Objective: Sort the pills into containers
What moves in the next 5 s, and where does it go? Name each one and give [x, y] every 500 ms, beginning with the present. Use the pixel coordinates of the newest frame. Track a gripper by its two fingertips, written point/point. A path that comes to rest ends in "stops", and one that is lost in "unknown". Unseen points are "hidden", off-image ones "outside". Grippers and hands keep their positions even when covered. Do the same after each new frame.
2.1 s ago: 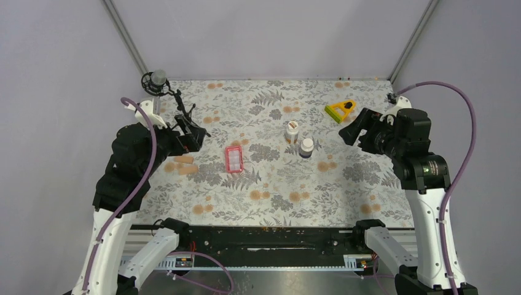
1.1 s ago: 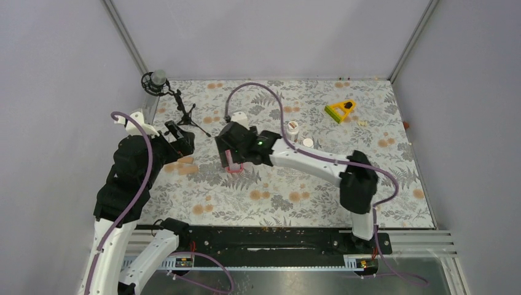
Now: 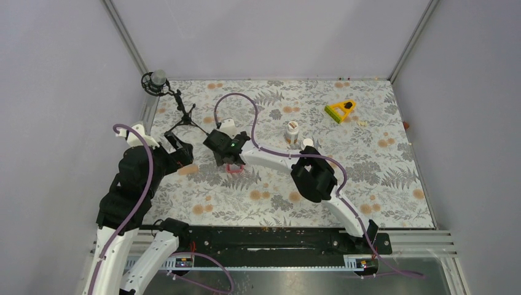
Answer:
red pill organizer with clear lid: [234, 159] [234, 159] [237, 158] [245, 148] [244, 140] [242, 131] [239, 120] [241, 120] stops
robot's left gripper: [167, 154]/[191, 144] [169, 155]/[192, 145] [176, 157]/[199, 149] [209, 160]/[227, 155] [214, 148]/[228, 141] [224, 127]/[234, 118] [230, 116]/[234, 107] [235, 113]/[236, 105] [240, 115]/[240, 106] stops
robot's right gripper: [226, 158]/[245, 152] [227, 161]/[246, 156] [232, 160]/[248, 156] [237, 148]/[251, 149] [233, 142]/[243, 146] [236, 129]/[243, 133] [234, 116]/[238, 124] [235, 117]/[239, 125] [236, 117]/[239, 125] [237, 120]/[243, 128] [239, 122]/[244, 129]

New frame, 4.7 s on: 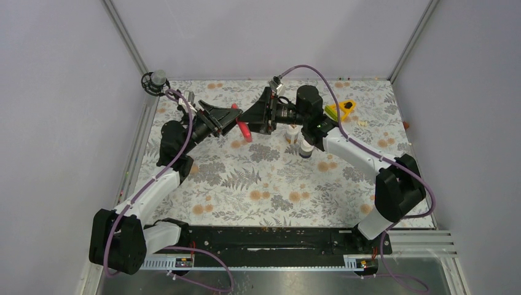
red pill organizer with clear lid: [243, 123] [241, 124] [240, 124] [237, 122] [238, 125] [240, 128] [240, 129] [240, 129] [241, 129] [242, 130] [245, 137]
robot's left gripper: [241, 116]/[241, 110] [240, 116]/[240, 110] [240, 117]/[240, 111] [237, 115]/[233, 110] [237, 117]/[235, 112] [238, 122]/[238, 116] [238, 122]/[239, 116] [238, 124]/[239, 117] [239, 123]/[240, 116] [237, 124]/[239, 118] [219, 128]/[231, 122]
robot's right gripper: [238, 119]/[244, 127] [239, 120]/[244, 128] [240, 119]/[243, 127] [241, 113]/[242, 123] [242, 117]/[246, 126] [244, 123]/[256, 126] [246, 128]/[255, 128] [250, 127]/[257, 126] [253, 135]/[258, 132] [256, 133]/[256, 133] [263, 135]/[263, 135]

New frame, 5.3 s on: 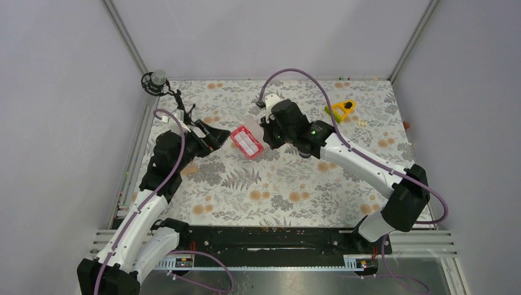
red pill organizer with clear lid: [247, 142] [246, 158] [246, 164] stops
white pill bottle with orange label: hidden [291, 132] [291, 132] [291, 132] [291, 132] [291, 132] [291, 131] [288, 128] [283, 137] [278, 145] [276, 144]
robot's left gripper: [215, 138]/[229, 131] [208, 141]/[223, 134] [200, 138]/[216, 133] [194, 138]/[212, 129] [196, 135]/[216, 130] [200, 132]/[219, 129] [203, 129]/[223, 128] [211, 130]/[230, 135] [240, 132]/[255, 146] [265, 137]/[274, 154] [273, 141]/[280, 157]
robot's right gripper: [265, 138]/[265, 138] [259, 152]/[259, 152] [258, 155]/[259, 154] [258, 145]/[271, 133] [285, 122]/[305, 116] [286, 131]/[305, 124] [287, 133]/[300, 130] [287, 130]/[299, 128] [280, 131]/[291, 131] [276, 141]/[287, 143] [274, 140]/[284, 143]

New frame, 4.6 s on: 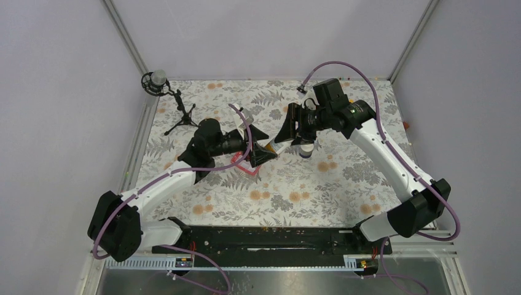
white pill bottle with orange label: [278, 145] [275, 144] [273, 139] [271, 136] [271, 137] [269, 137] [267, 135] [264, 134] [262, 135] [260, 137] [258, 142]
robot's left gripper: [269, 137]/[277, 154] [274, 145]/[279, 156] [275, 143]/[279, 153] [272, 140]/[276, 150] [271, 143]/[274, 154] [270, 141]/[273, 152] [268, 136]/[273, 146] [268, 135]/[273, 145] [260, 125]/[271, 144] [260, 129]/[270, 149] [262, 145]/[265, 164]
robot's right gripper: [276, 141]/[286, 143] [274, 139]/[284, 142] [279, 137]/[290, 137] [283, 129]/[287, 129] [286, 117]/[293, 119] [278, 116]/[288, 121] [269, 121]/[281, 124] [263, 124]/[273, 124] [261, 126]/[269, 124] [258, 136]/[263, 131] [258, 141]/[260, 134]

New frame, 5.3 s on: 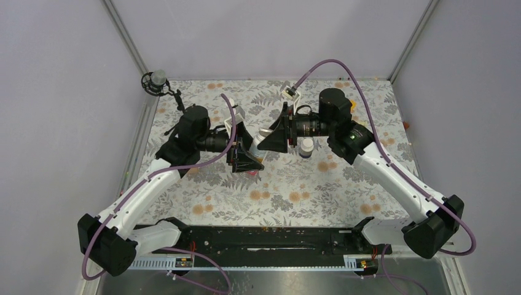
white pill bottle with orange label: [258, 146] [258, 144] [256, 144] [256, 147] [254, 148] [243, 156] [235, 160] [236, 162] [237, 166] [239, 170] [240, 172]
robot's left gripper: [263, 150]/[265, 166] [264, 153]/[264, 162] [261, 152]/[263, 161] [259, 153]/[261, 164] [257, 155]/[259, 166] [241, 158]/[248, 167] [229, 171]/[237, 177] [229, 175]/[237, 181] stops
robot's right gripper: [258, 146]/[260, 137] [257, 145]/[259, 137] [260, 138]/[266, 129] [264, 124]/[273, 119] [263, 128]/[275, 124] [276, 118]/[293, 116] [282, 127]/[299, 127] [291, 129]/[309, 130] [297, 126]/[315, 128] [299, 125]/[317, 127] [301, 125]/[319, 127]

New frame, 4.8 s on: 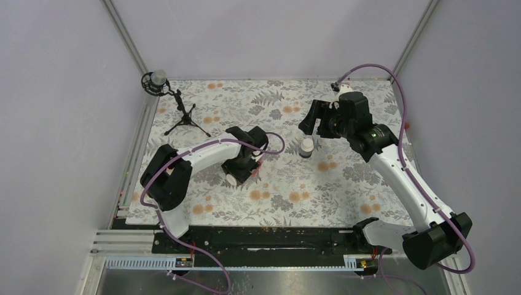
white pill bottle with orange label: [240, 172] [240, 172] [241, 171] [241, 170] [241, 171] [240, 170] hidden hidden [271, 128] [277, 122] [282, 121]
robot's left gripper: [229, 177]/[238, 184] [229, 176]/[237, 184] [228, 175]/[235, 184] [227, 174]/[235, 183] [228, 175]/[235, 184] [229, 173]/[237, 182] [227, 171]/[235, 179] [243, 163]/[252, 171] [269, 131]/[277, 141] [280, 123]/[287, 134] [280, 121]/[289, 135]
robot's right gripper: [300, 125]/[318, 127] [301, 126]/[319, 128] [302, 126]/[320, 129] [303, 126]/[321, 129] [304, 126]/[321, 130] [304, 126]/[322, 130] [304, 125]/[322, 130] [297, 127]/[312, 131] [277, 135]/[287, 131] [273, 125]/[285, 116] [274, 122]/[284, 116]

